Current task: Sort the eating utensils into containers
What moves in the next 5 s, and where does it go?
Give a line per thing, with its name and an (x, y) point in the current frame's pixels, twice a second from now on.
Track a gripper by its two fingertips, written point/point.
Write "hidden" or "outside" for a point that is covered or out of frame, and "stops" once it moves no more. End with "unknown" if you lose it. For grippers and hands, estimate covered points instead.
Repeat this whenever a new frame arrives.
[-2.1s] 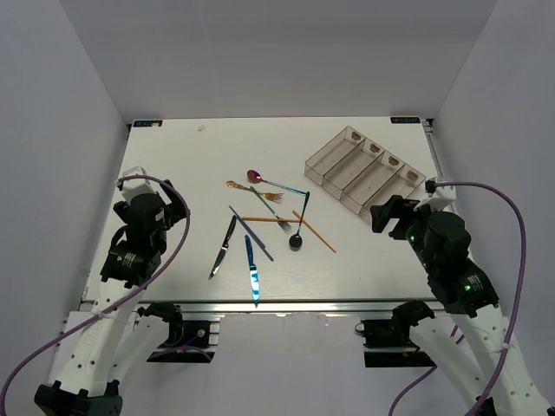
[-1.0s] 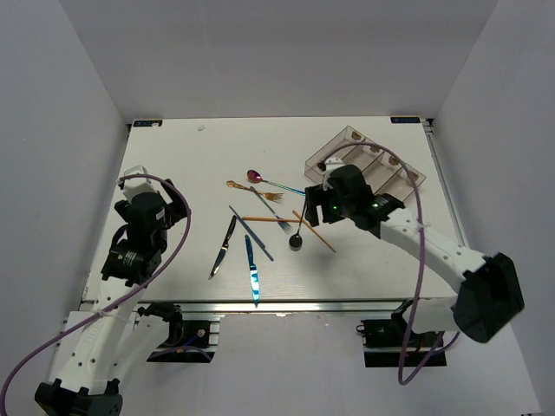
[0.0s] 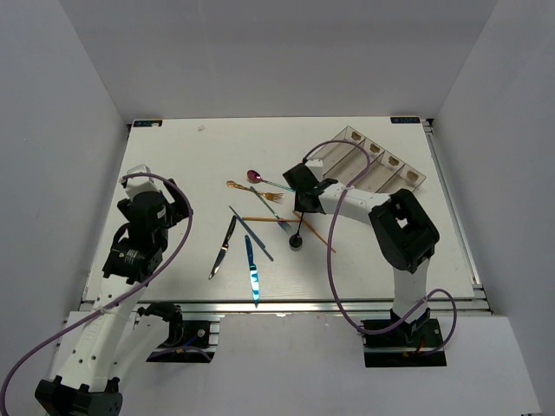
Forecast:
black spoon: (299, 223) (299, 223) (301, 223) (312, 200) (387, 181) (392, 192) (393, 201) stops
robot's right gripper: (302, 206)/(309, 206) (305, 206)/(305, 206) (308, 208)/(308, 208) (323, 175)/(323, 175) (407, 161)/(407, 161) (410, 177)/(410, 177) (401, 173)/(415, 184) (339, 149)/(362, 152) (265, 168)/(279, 156) (267, 181)/(273, 174) (272, 180)/(273, 180)

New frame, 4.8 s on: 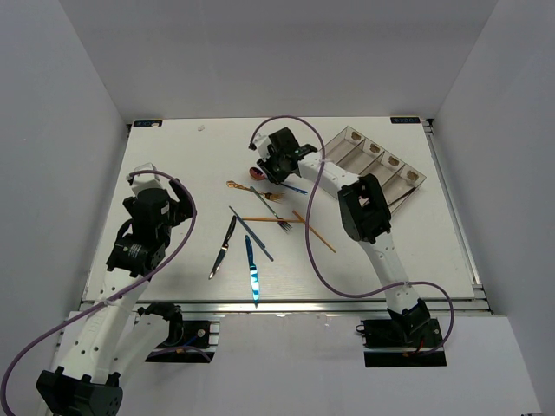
iridescent purple spoon: (276, 181) (279, 185) (318, 167) (372, 154) (385, 178) (391, 193) stops
robot's right gripper: (271, 181)/(274, 178) (276, 183)/(276, 183) (278, 164)/(278, 164) (376, 145)/(376, 145) (401, 175)/(401, 175) (394, 173)/(406, 184) (337, 158)/(363, 162) (273, 186)/(281, 179) (257, 188)/(261, 183) (258, 195)/(261, 192) (258, 196)/(261, 192)

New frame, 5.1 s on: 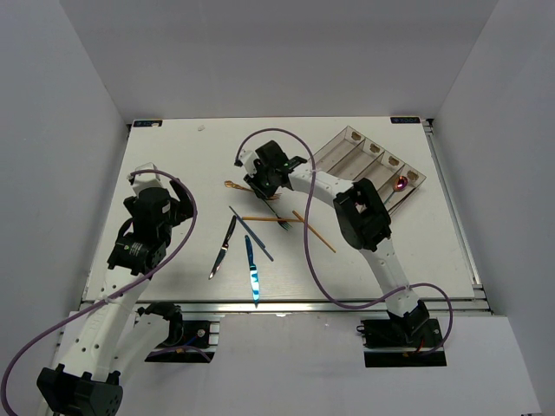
gold fork: (252, 191) (253, 192) (253, 192) (254, 191) (256, 190) (259, 189) (263, 191) (271, 183) (337, 158) (372, 169) (372, 180)
robot's right gripper: (258, 196)/(260, 192) (254, 190)/(257, 185) (255, 190)/(258, 185) (258, 194)/(260, 190) (260, 192)/(262, 190) (262, 190)/(262, 190) (266, 193)/(266, 193) (273, 185)/(273, 185) (334, 161)/(334, 161) (373, 173)/(373, 173) (370, 180)/(371, 182)

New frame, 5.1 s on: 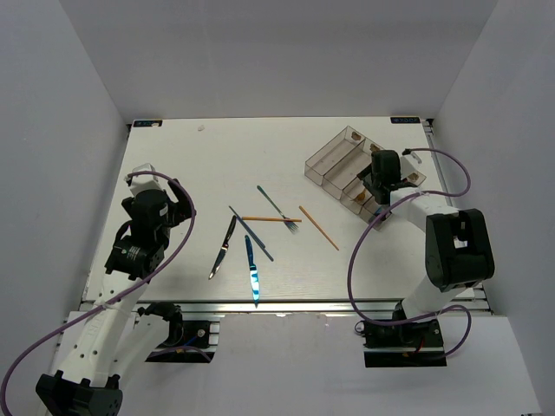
iridescent green fork: (278, 210) (278, 210) (278, 210) (278, 209) (276, 208) (271, 198) (284, 173) (335, 157) (377, 174) (373, 186) (373, 186)
robot's right gripper: (365, 174)/(376, 186) (321, 153)/(340, 157) (275, 203)/(281, 200) (277, 210)/(279, 208) (274, 207)/(274, 207) (271, 199)/(271, 199) (271, 178)/(271, 178) (369, 149)/(369, 149) (380, 173)/(380, 173) (368, 164)/(379, 173) (306, 191)/(325, 185)

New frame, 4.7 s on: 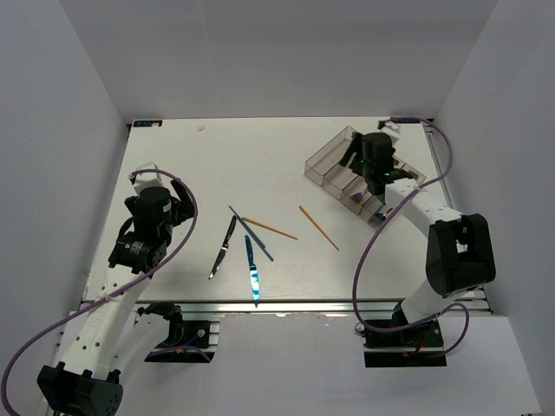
orange chopstick: (318, 228) (318, 228) (318, 228) (325, 203) (339, 178) (358, 167) (353, 171) (349, 171) stops
robot's right gripper: (345, 156)/(365, 165) (307, 208)/(321, 202) (303, 210)/(306, 208) (300, 210)/(300, 210) (358, 153)/(358, 153) (379, 147)/(379, 147) (375, 139)/(379, 143) (338, 132)/(361, 141) (266, 206)/(273, 199) (250, 221)/(254, 213) (250, 223)/(253, 217)

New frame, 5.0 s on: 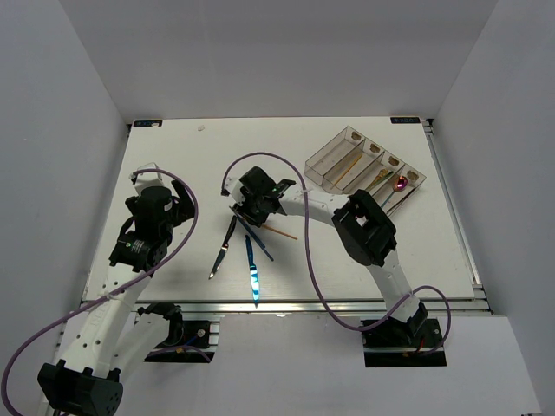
orange chopstick: (270, 228) (273, 224) (290, 202) (337, 173) (351, 166) stops
robot's right gripper: (250, 223)/(253, 217) (253, 217)/(253, 217) (276, 201)/(276, 201) (353, 145)/(353, 145) (369, 145)/(373, 148) (333, 139)/(351, 144) (258, 206)/(261, 204) (253, 232)/(258, 227) stops

